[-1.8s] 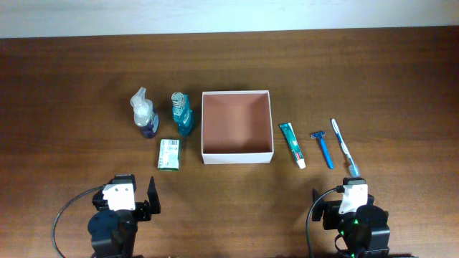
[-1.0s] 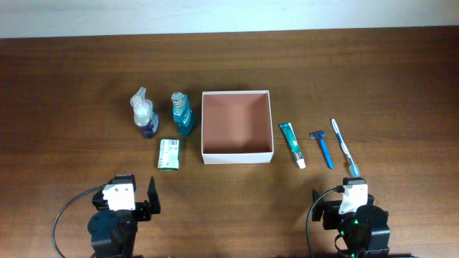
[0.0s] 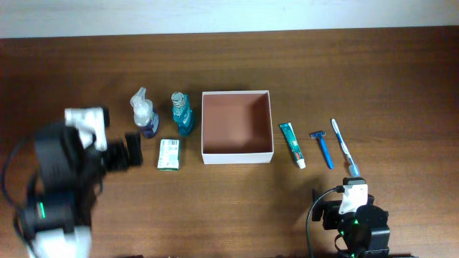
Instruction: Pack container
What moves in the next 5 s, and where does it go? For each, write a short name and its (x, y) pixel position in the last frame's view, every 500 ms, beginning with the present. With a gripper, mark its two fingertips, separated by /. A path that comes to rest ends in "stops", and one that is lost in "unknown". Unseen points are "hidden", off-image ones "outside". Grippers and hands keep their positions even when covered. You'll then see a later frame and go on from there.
clear pump bottle with purple soap: (145, 115) (145, 115) (145, 115) (144, 116) (137, 112) (143, 101) (198, 103) (246, 112) (250, 113) (255, 114) (256, 114)
robot's left gripper: (94, 137)/(136, 132) (101, 91)/(139, 88) (124, 101)/(151, 103) (130, 109)/(152, 111) (133, 114)/(147, 115) (120, 85)/(138, 86) (199, 84)/(217, 90) (245, 107)/(259, 112) (239, 103)/(268, 115) (222, 85)/(253, 99) (204, 78)/(234, 87)

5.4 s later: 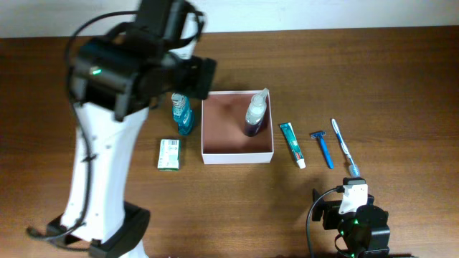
teal mouthwash bottle: (183, 115) (183, 115) (183, 115) (180, 111) (178, 107) (205, 101) (230, 108) (233, 111) stops
robot's left gripper: (166, 64)/(208, 76) (152, 100)/(189, 106) (168, 107)/(194, 111) (172, 108)/(193, 111) (172, 114)/(184, 116) (191, 87)/(206, 91) (225, 102)/(238, 106) (222, 101)/(247, 110) (203, 89)/(238, 100) (131, 109)/(174, 112) (149, 150)/(181, 155)

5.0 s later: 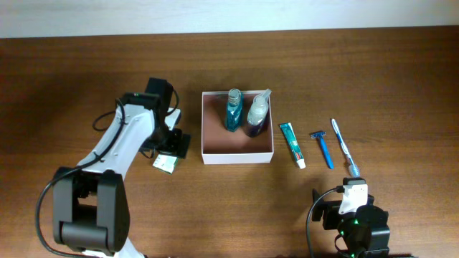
small green and white carton: (169, 156) (169, 158) (166, 163) hidden (231, 136) (226, 140) (222, 142) stops
robot's left gripper: (149, 150)/(181, 155) (156, 159)/(179, 163) (158, 166)/(174, 169) (172, 122)/(189, 130) (221, 121)/(229, 137) (215, 125)/(231, 153) (159, 111)/(192, 134) (63, 127)/(112, 123) (67, 125)/(115, 120) stops
robot's right gripper: (313, 192)/(348, 189) (313, 191)/(348, 189) (313, 191)/(348, 189) (313, 191)/(348, 189) (313, 191)/(348, 189) (313, 191)/(348, 189) (313, 191)/(348, 189) (313, 191)/(348, 189) (314, 185)/(349, 183) (303, 176)/(333, 171) (325, 156)/(365, 158)

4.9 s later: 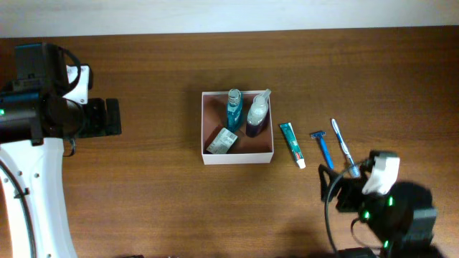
green toothpaste tube: (293, 145) (293, 145) (293, 145) (293, 145) (297, 144) (285, 138) (251, 139) (233, 146) (234, 151) stops
robot's right gripper: (320, 168)/(356, 168) (310, 130)/(346, 133) (289, 152)/(311, 152) (282, 157)/(301, 156) (293, 162)/(297, 162) (300, 142)/(300, 142) (250, 153)/(250, 153) (245, 153)/(246, 146) (251, 139)/(255, 131) (320, 113)/(343, 113) (317, 143)/(336, 144)

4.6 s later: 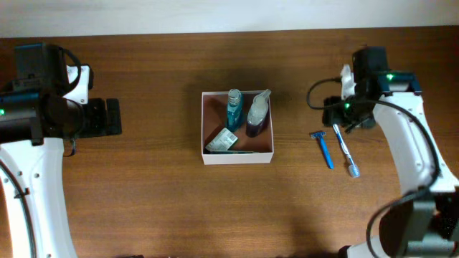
blue razor: (323, 148) (323, 148) (324, 149) (314, 137) (298, 130) (276, 135) (255, 140) (242, 143) stops
blue and white toothbrush: (345, 148) (345, 148) (345, 148) (345, 148) (345, 148) (345, 148) (345, 148) (345, 148) (345, 148) (343, 150) (328, 140)
robot's right gripper: (323, 124)/(345, 125) (317, 143)/(333, 145) (318, 148)/(325, 149) (324, 148)/(324, 148) (259, 144)/(260, 144) (236, 139)/(236, 138) (234, 141)/(255, 111) (321, 100)/(358, 101) (329, 131)/(358, 137) (336, 141)/(343, 143) (333, 140)/(333, 140)

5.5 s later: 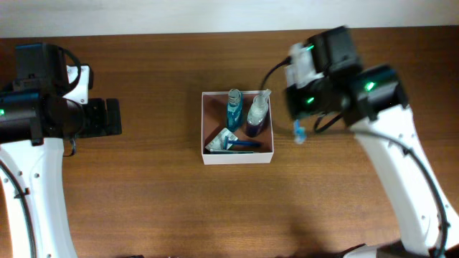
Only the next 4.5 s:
blue and white toothbrush: (297, 110) (239, 133) (239, 139) (239, 146) stops
robot's right gripper: (292, 101)/(292, 100) (238, 132)/(238, 132) (229, 142)/(231, 122) (232, 136)/(254, 100) (273, 133)/(314, 101) (382, 126)/(444, 123) (351, 161)/(398, 161) (330, 184)/(369, 184) (322, 190)/(358, 190) (322, 190)/(358, 189)

